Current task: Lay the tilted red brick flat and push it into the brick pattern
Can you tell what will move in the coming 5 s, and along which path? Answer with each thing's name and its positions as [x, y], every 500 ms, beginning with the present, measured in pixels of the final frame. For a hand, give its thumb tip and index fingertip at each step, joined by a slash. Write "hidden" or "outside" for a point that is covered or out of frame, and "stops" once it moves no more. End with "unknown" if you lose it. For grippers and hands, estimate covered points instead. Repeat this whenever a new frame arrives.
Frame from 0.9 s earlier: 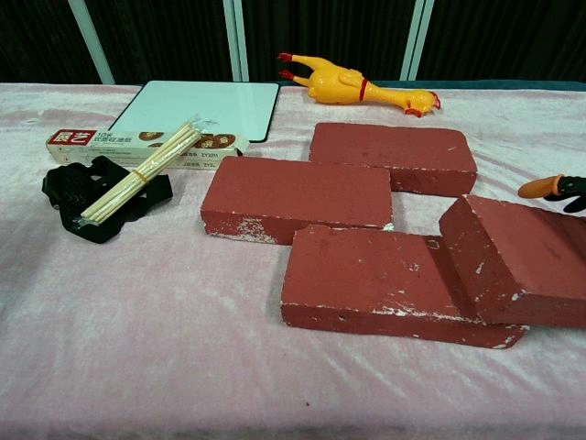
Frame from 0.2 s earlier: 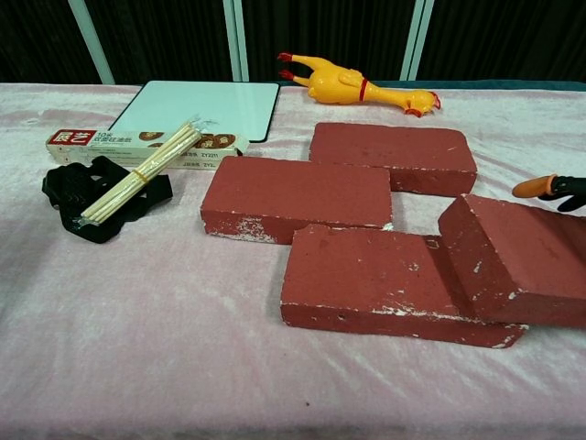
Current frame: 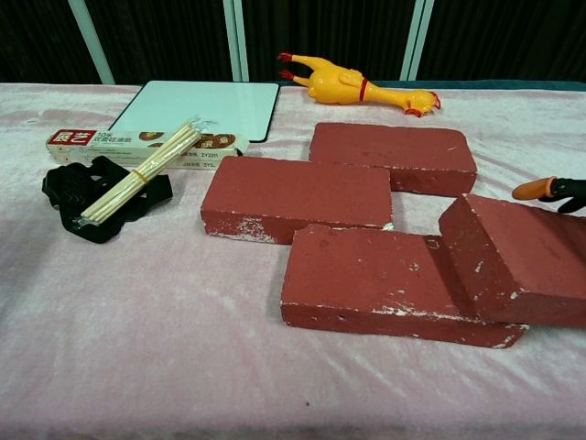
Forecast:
red brick: [535, 262] [534, 259] [531, 246] [544, 214] [547, 197] [539, 190] [528, 191] [514, 194] [507, 195] [500, 194] [493, 195]
heavily chipped red brick: [402, 284] [402, 284] [401, 283] [401, 283] [401, 283] [403, 282] [404, 282] [397, 283] [392, 283] stops
five-fingered robot hand: [584, 286]/[512, 194] [584, 283]/[510, 193] [584, 271]/[508, 186] [584, 238]/[538, 157] [584, 221]/[542, 145] [569, 216]/[524, 142] [546, 217]/[504, 142] [523, 220]/[480, 145] [509, 220]/[468, 146] [500, 219]/[461, 146] [489, 219]/[452, 148]

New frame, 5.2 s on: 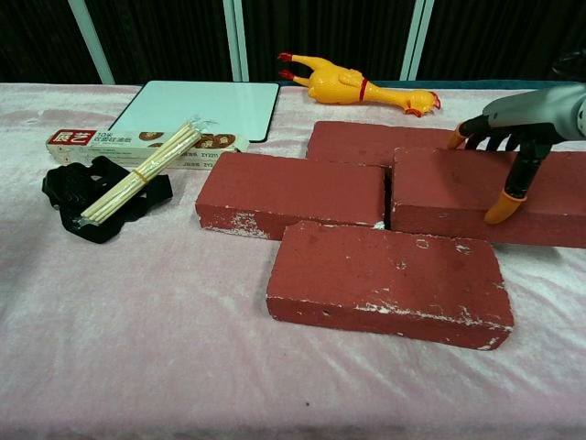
red brick: [491, 196] [489, 199] [489, 199] [486, 201] [483, 202] [483, 206] [481, 208] [479, 208] [479, 222] [479, 226] [479, 226]
heavily chipped red brick: [389, 283] [389, 283] [389, 283] [387, 283] [382, 282] [378, 284] [374, 284] [369, 283] stops
five-fingered robot hand: [485, 220]/[449, 148] [483, 223]/[448, 151] [483, 223]/[448, 151] [477, 224]/[443, 152] [472, 225]/[441, 153] [471, 229]/[440, 156] [468, 231]/[438, 156] [464, 231]/[436, 154] [461, 233]/[432, 156] [460, 231]/[429, 153] [486, 187]/[453, 103]

